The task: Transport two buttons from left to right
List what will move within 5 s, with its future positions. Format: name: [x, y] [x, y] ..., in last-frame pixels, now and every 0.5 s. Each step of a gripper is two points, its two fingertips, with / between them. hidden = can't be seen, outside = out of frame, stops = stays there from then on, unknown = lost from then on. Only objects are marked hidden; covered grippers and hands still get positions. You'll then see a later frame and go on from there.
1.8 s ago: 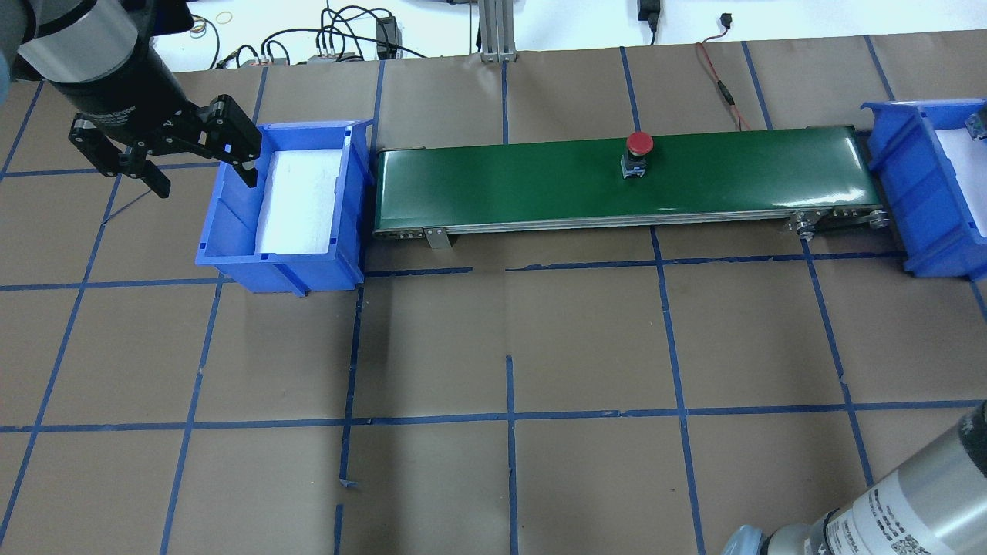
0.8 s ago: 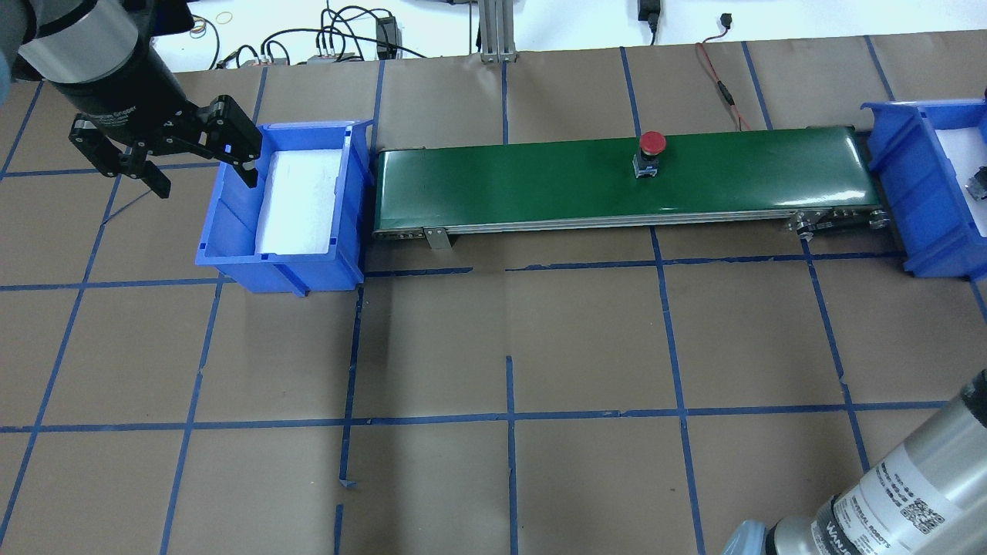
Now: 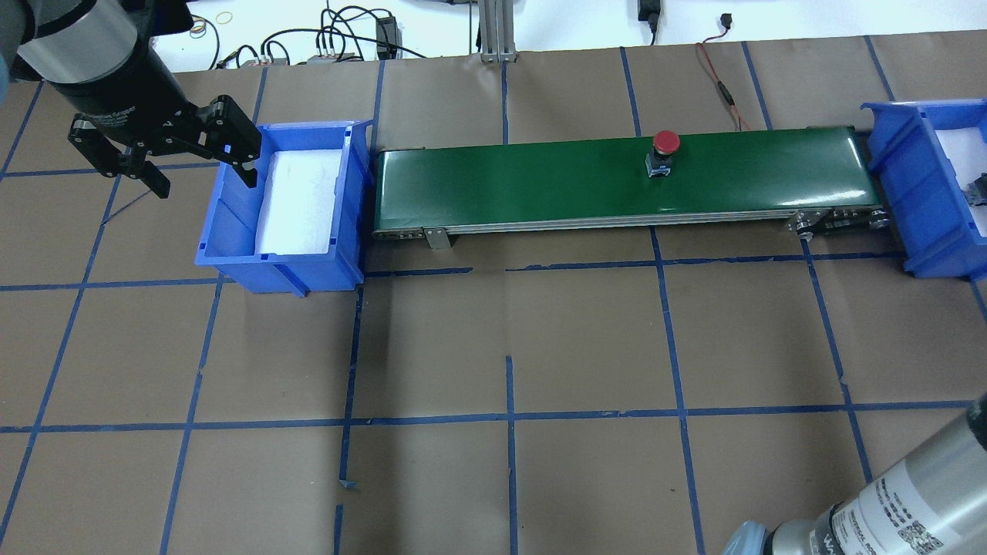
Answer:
red push button: [662, 153] [669, 153] [679, 153] [685, 152] [691, 151] [698, 151] [707, 150] [718, 150] [724, 150] [730, 149] [737, 148]
robot's right gripper: outside [963, 135]/[942, 84] [843, 133]/[821, 85] [777, 156]/[762, 109] [758, 167]/[745, 121] stops

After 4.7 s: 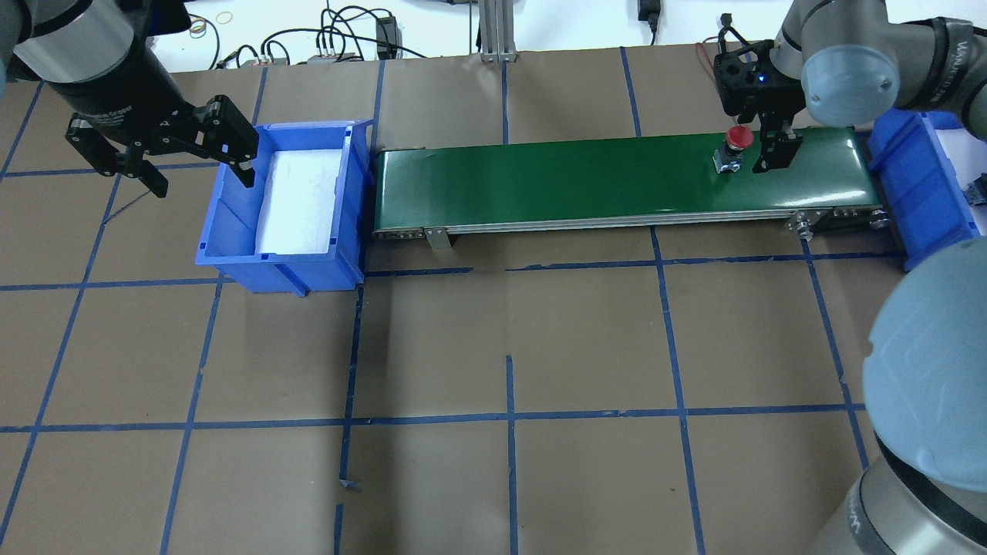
red push button: [733, 148] [740, 148] [747, 148] [765, 137] [831, 97] [956, 109] [976, 157] [973, 171] [969, 179] stops
robot's right gripper: [758, 169]/[745, 123] [756, 169]/[743, 124] [756, 164]/[748, 137] [764, 152]/[759, 135] [850, 105]/[846, 85] outside/[984, 92] outside [978, 185]/[969, 167] [961, 202]/[952, 184] [981, 203]/[960, 162] outside

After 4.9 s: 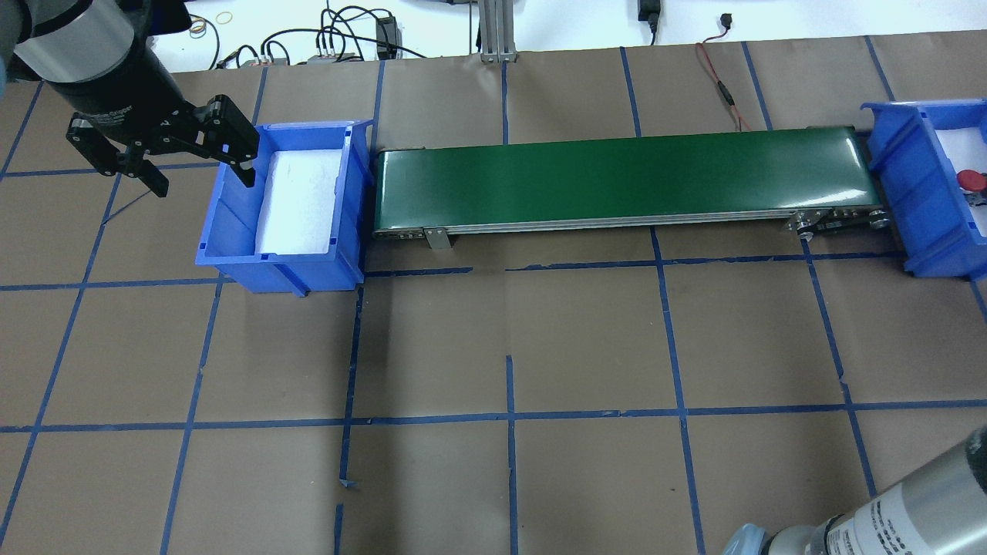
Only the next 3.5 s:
robot's right gripper: outside outside outside [923, 144]/[974, 110] [760, 127]/[833, 110] [684, 114]/[763, 115] [677, 122]/[755, 121] [678, 124]/[756, 123]

